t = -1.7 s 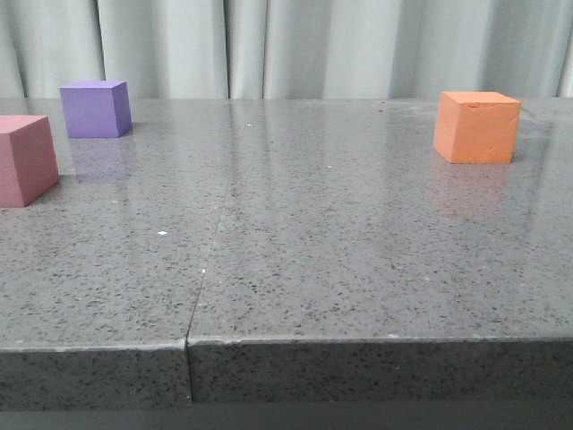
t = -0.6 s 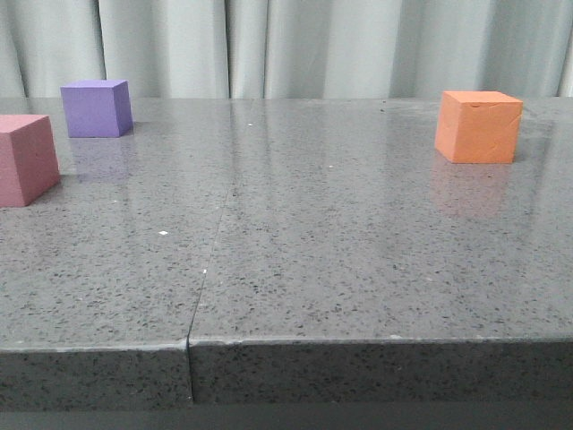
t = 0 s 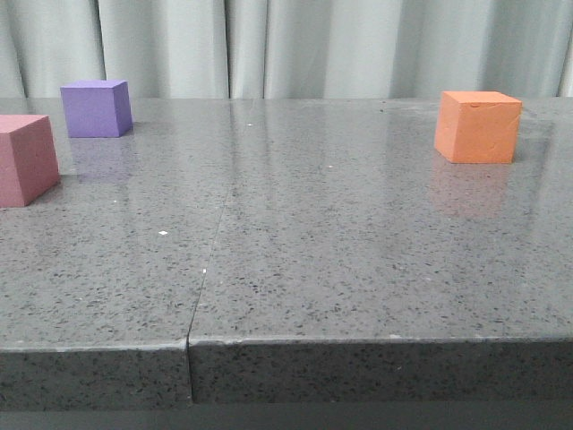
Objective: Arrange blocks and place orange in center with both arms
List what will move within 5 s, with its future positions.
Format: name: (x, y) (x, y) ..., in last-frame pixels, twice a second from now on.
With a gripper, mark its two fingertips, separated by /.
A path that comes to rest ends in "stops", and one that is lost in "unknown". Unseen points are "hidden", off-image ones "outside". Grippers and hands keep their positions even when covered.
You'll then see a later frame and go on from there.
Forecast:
orange block: (478, 126) (478, 126) (478, 126) (478, 126) (478, 126) (478, 126) (478, 126) (478, 123) (448, 96) (385, 64) (323, 72)
right gripper: outside outside outside outside outside (444, 94)/(529, 102) (437, 136)/(521, 143) (444, 133)/(516, 128) (414, 105)/(485, 102) (349, 74)/(417, 76) (285, 81)/(353, 93)

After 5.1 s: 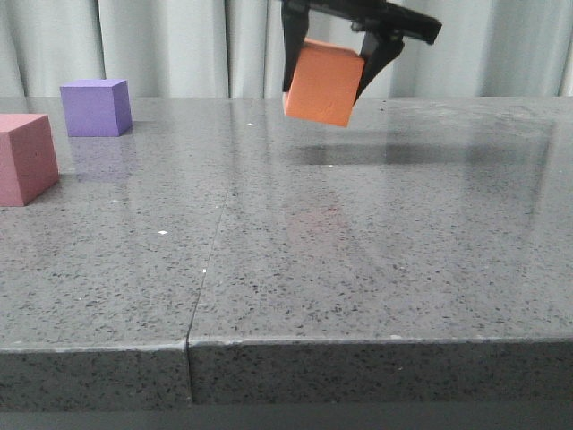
orange block: (323, 82) (315, 116) (315, 133) stops
right gripper: (286, 91)/(353, 103) (278, 124)/(345, 135) (269, 122)/(349, 141) (262, 71)/(343, 93) outside outside outside outside outside outside outside

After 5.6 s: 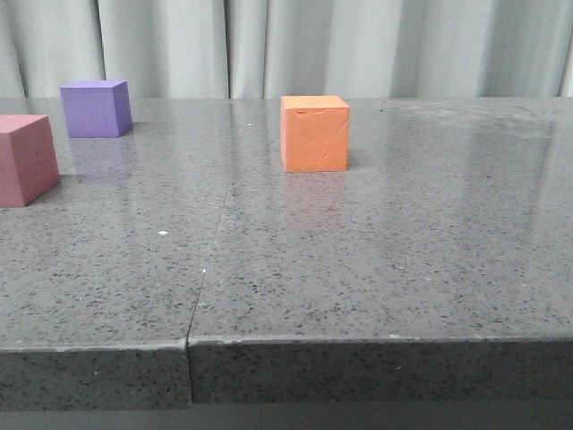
orange block: (315, 133) (315, 133) (315, 133) (315, 133) (315, 133) (315, 133) (315, 133) (315, 132) (317, 132) (247, 72) (116, 43)
left gripper: outside outside outside outside outside (289, 47)/(283, 31) (328, 105)/(321, 84) (328, 142)/(321, 119) (324, 144)/(319, 126) (259, 79)/(243, 67) (139, 51)/(82, 34)

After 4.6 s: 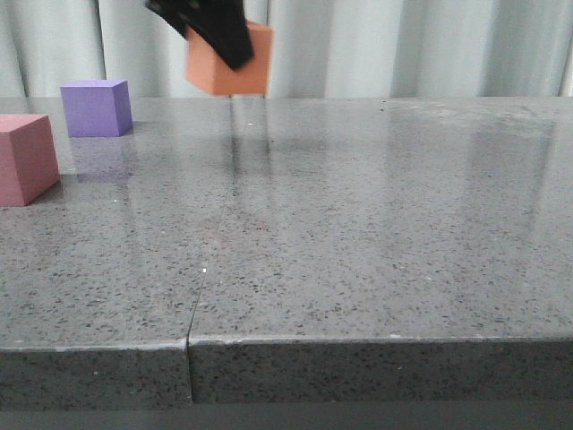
orange block: (229, 56) (87, 39) (53, 77) (51, 105) (54, 119) (56, 126) stops
left gripper: (243, 63)/(224, 53) (114, 48)/(47, 29) (82, 85)/(7, 71) (84, 109)/(7, 100) (91, 115)/(11, 109) (83, 105)/(11, 101) (52, 71)/(7, 67) (21, 37)/(3, 34) (3, 16)/(0, 13) outside outside

